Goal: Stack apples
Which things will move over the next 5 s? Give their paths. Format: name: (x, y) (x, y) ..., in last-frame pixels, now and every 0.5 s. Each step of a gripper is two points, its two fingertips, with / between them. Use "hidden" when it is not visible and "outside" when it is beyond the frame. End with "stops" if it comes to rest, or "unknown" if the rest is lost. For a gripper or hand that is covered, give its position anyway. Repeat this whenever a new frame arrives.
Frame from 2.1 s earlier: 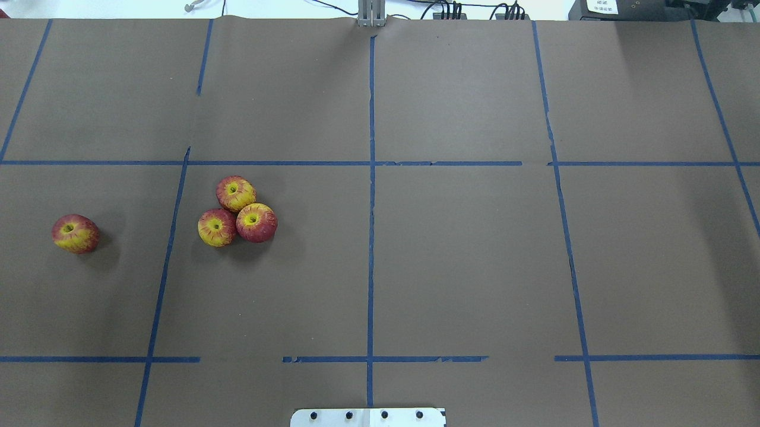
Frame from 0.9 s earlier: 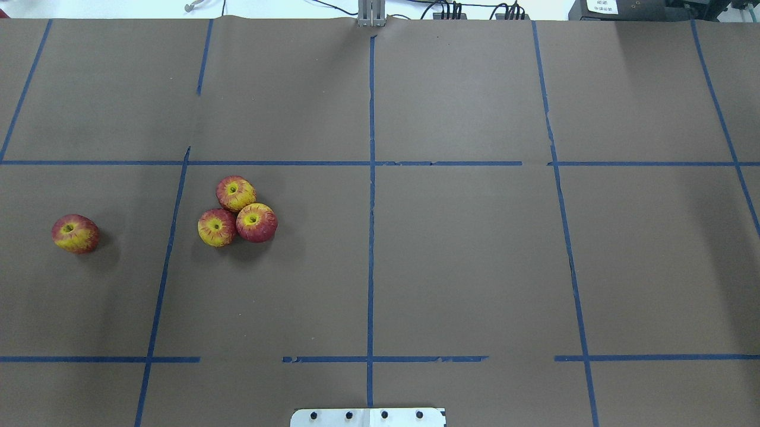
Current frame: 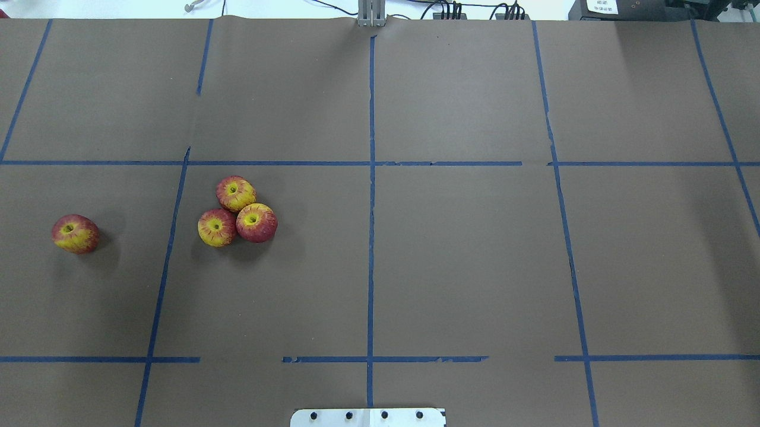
red-yellow apple: (75, 234) (75, 234) (75, 234) (75, 234) (75, 234) (75, 234) (76, 232) (78, 230) (93, 221) (158, 194) (202, 207)
robot's left gripper: outside (2, 229)/(44, 225) (40, 233)/(83, 230) (50, 226)/(96, 224) (44, 228)/(91, 228) (47, 230)/(93, 229) (50, 232)/(94, 231) (59, 233)/(94, 233) (76, 220)/(112, 219) (140, 192)/(176, 186) (195, 212)/(231, 205)

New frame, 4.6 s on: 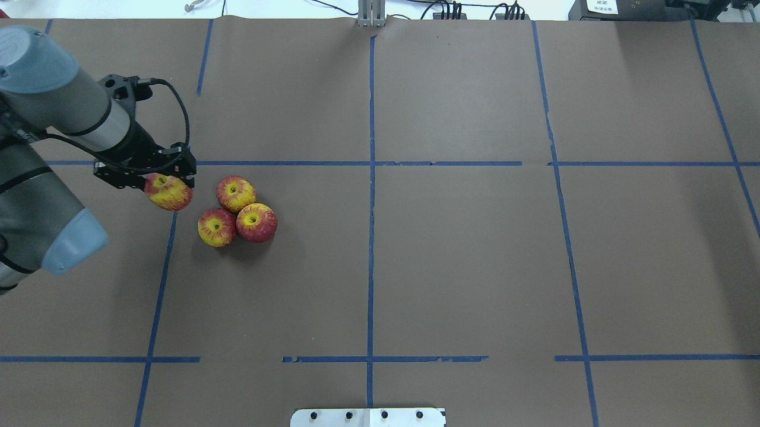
red-yellow apple: (169, 191) (207, 210) (216, 212) (219, 211) (222, 211) stops
robot's left gripper: (151, 192)/(187, 186) (198, 213)/(234, 207) (203, 215)/(238, 209) (207, 213)/(243, 207) (209, 213)/(244, 207) (209, 213)/(244, 207) (209, 212)/(244, 206) (210, 211)/(245, 205) (203, 209)/(249, 201) (179, 185)/(228, 176) (90, 141)/(144, 140)

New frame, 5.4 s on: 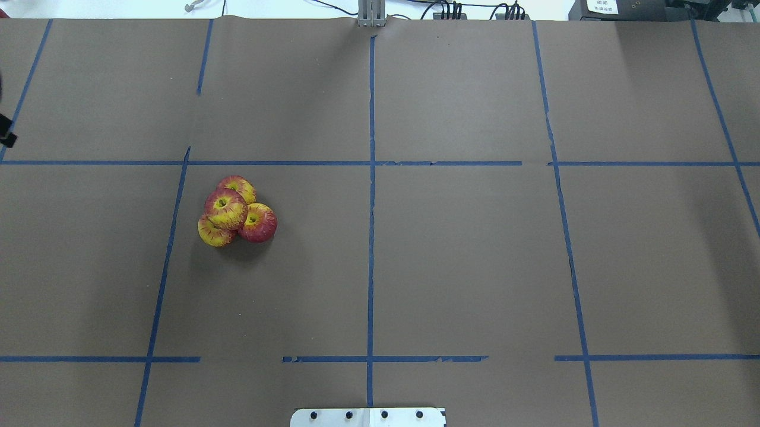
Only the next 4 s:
robot's left gripper: outside/(12, 143) outside outside outside outside outside outside outside outside

